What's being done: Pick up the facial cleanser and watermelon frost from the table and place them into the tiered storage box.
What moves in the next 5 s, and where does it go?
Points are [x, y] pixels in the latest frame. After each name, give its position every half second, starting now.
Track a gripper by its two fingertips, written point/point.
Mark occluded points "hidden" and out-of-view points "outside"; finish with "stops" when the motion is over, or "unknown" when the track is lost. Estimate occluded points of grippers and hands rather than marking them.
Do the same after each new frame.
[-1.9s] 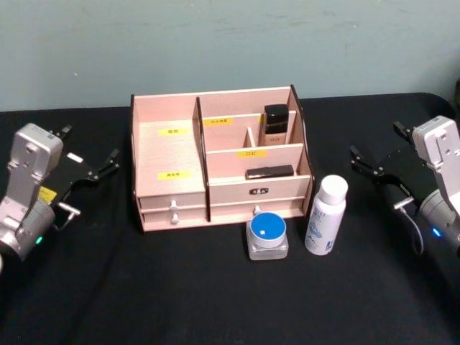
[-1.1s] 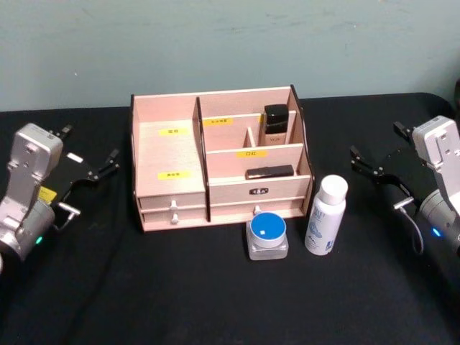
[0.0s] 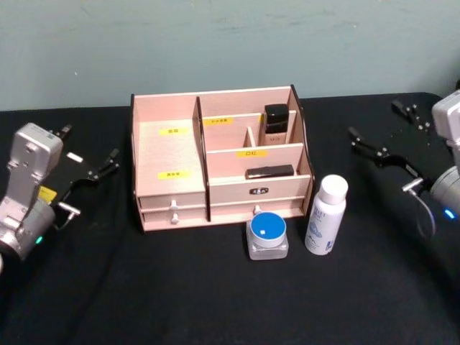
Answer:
white bottle: [326, 216] [326, 216] [326, 216] [326, 216] [326, 216] [326, 216] [326, 216] [326, 216] [326, 213] [327, 201] [327, 188]
robot's right gripper: [353, 131]/[394, 106] [359, 136]/[402, 101] [345, 184]/[383, 146] [337, 220]/[370, 185] [331, 224]/[362, 193] [319, 217]/[349, 188] [306, 215]/[335, 185] [304, 211]/[332, 182] [308, 206]/[328, 186] [309, 205]/[326, 187] [311, 200]/[328, 182]

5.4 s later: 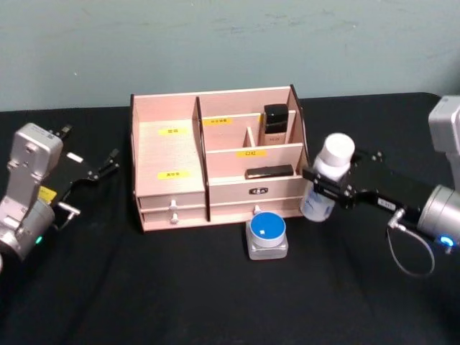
white bottle: [327, 178] [289, 146] [257, 119] [248, 111] [238, 104] [235, 108] [232, 115] [230, 123] [227, 126] stops
robot's right gripper: [307, 169]/[326, 149] [272, 130]/[291, 108] [233, 108]/[251, 89] [221, 96]/[239, 78] [218, 92]/[236, 75] [214, 104]/[231, 87] [216, 122]/[232, 105] [215, 123]/[232, 106] [211, 128]/[239, 100] [220, 110]/[248, 78] [239, 104]/[268, 66]

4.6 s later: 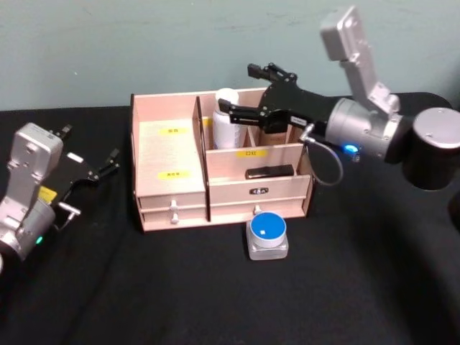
robot's right gripper: [223, 103]/[251, 70] [242, 114]/[272, 74] [252, 183]/[280, 139] [284, 243]/[313, 208] [275, 253]/[303, 221] [265, 247]/[292, 215] [257, 243]/[284, 211] [254, 245]/[281, 213] [256, 243]/[279, 215] [258, 240]/[277, 217] [257, 238]/[276, 215]

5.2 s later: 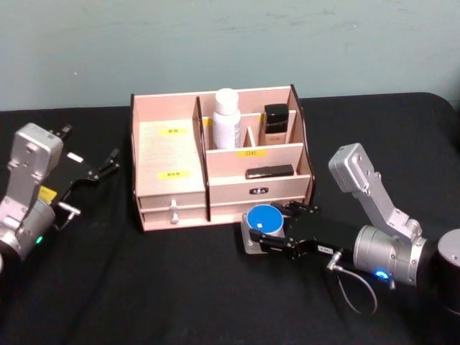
clear jar with blue lid: [263, 229] [238, 225] [201, 210] [180, 181] [175, 156] [176, 147] [176, 150] stops
robot's right gripper: [255, 234]/[274, 210] [232, 230]/[250, 201] [190, 217]/[207, 186] [170, 182]/[188, 156] [167, 155]/[186, 131] [165, 148]/[185, 125] [166, 152]/[186, 130] [165, 150]/[190, 122] [156, 144]/[184, 111] [165, 134]/[195, 95] [259, 99]/[296, 64]

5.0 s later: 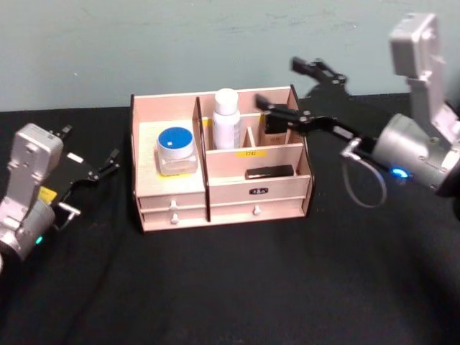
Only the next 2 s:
robot's right gripper: [259, 99]/[296, 64] [333, 97]/[375, 74] [339, 125]/[378, 108] stops

